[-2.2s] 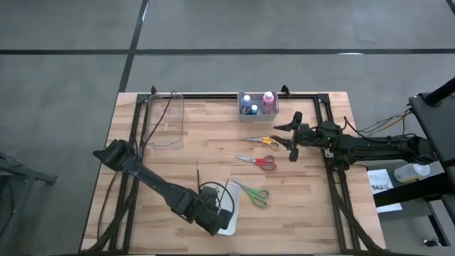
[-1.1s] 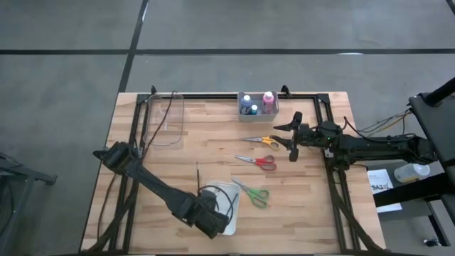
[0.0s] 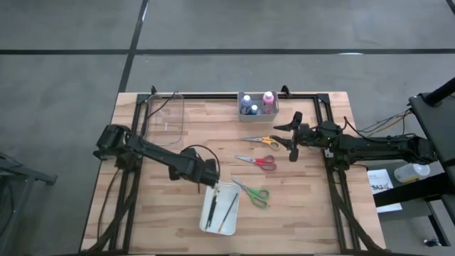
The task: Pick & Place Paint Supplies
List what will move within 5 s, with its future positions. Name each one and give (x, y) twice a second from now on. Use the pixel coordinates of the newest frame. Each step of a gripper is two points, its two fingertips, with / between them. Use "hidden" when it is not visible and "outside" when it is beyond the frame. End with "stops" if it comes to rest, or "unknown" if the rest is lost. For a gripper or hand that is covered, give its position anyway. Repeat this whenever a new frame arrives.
dark paintbrush: (198, 178) (198, 178) (198, 178) (198, 178) (198, 178) (198, 177) (198, 177) (197, 178) (197, 177) (198, 177) (209, 190)
robot's left gripper: (193, 168)/(199, 167) (194, 162)/(200, 161) (194, 164)/(200, 163) (194, 165)/(200, 164) (195, 165)/(199, 165) (197, 165)/(197, 165) (197, 165)/(198, 165) (197, 166)/(197, 166) (197, 165)/(198, 165) (198, 163)/(198, 163) (214, 173)/(214, 173)

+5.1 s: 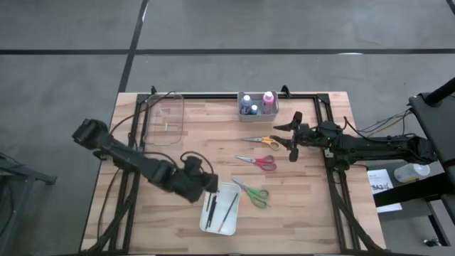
dark paintbrush: (211, 193) (217, 207) (215, 209) stops
robot's left gripper: (215, 176)/(215, 176) (223, 192)/(224, 192) (220, 195)/(221, 195) (218, 193)/(224, 195) (219, 159)/(224, 165) (237, 134)/(239, 142) (253, 142)/(255, 149) (257, 150)/(258, 158) (256, 154)/(257, 165) stops

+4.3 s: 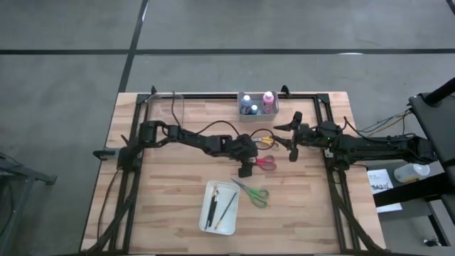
red scissors: (259, 162) (259, 161) (259, 160) (259, 159) (259, 159) (257, 158) (254, 152) (238, 138) (214, 124) (194, 122) (175, 120)
robot's left gripper: (256, 153)/(257, 165) (254, 154)/(255, 166) (254, 158)/(254, 163) (254, 158)/(254, 162) (253, 159)/(253, 161) (250, 157)/(250, 159) (250, 153)/(250, 156) (239, 139)/(240, 142) (208, 125)/(210, 126) (175, 118)/(178, 119) (162, 120)/(165, 120)

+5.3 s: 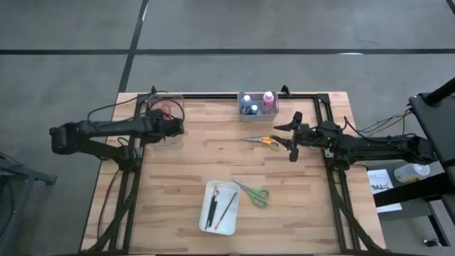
robot's left gripper: (164, 124)/(167, 123) (164, 127)/(168, 127) (164, 127)/(168, 127) (163, 126)/(172, 126) (200, 116)/(206, 121) (235, 130)/(238, 138) (259, 136)/(260, 146) (259, 134)/(261, 145) (258, 133)/(260, 145) (256, 135)/(258, 145) (256, 138)/(256, 143)

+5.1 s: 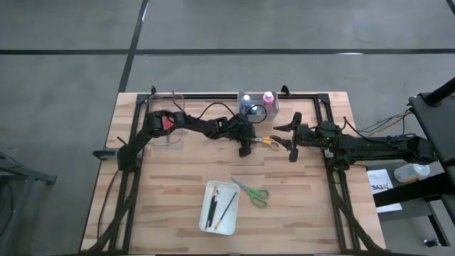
yellow scissors: (263, 141) (262, 141) (260, 141) (255, 143) (240, 144) (221, 144) (213, 144) (205, 142) (198, 132) (192, 122) (178, 114)
robot's left gripper: (256, 138)/(256, 143) (256, 140)/(256, 142) (255, 141)/(255, 143) (248, 144)/(249, 146) (233, 147)/(234, 149) (206, 147)/(207, 149) (197, 149)/(198, 151) (198, 148)/(200, 150) (202, 146)/(203, 148) (201, 133)/(203, 135) (170, 120)/(173, 121)

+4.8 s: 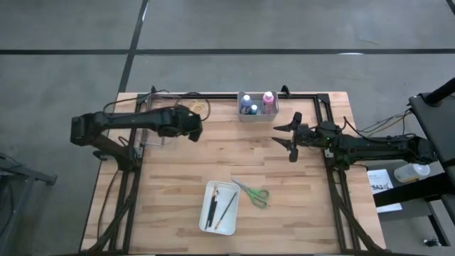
yellow scissors: (188, 116) (163, 112) (164, 119) (169, 124) stops
robot's left gripper: (182, 123)/(185, 124) (159, 121)/(162, 121) (160, 128)/(163, 128) (160, 127)/(168, 127) (189, 120)/(196, 125) (225, 152)/(229, 162) (254, 176)/(254, 187) (261, 182)/(261, 192) (242, 166)/(243, 176) (200, 144)/(200, 154) (184, 143)/(184, 154)

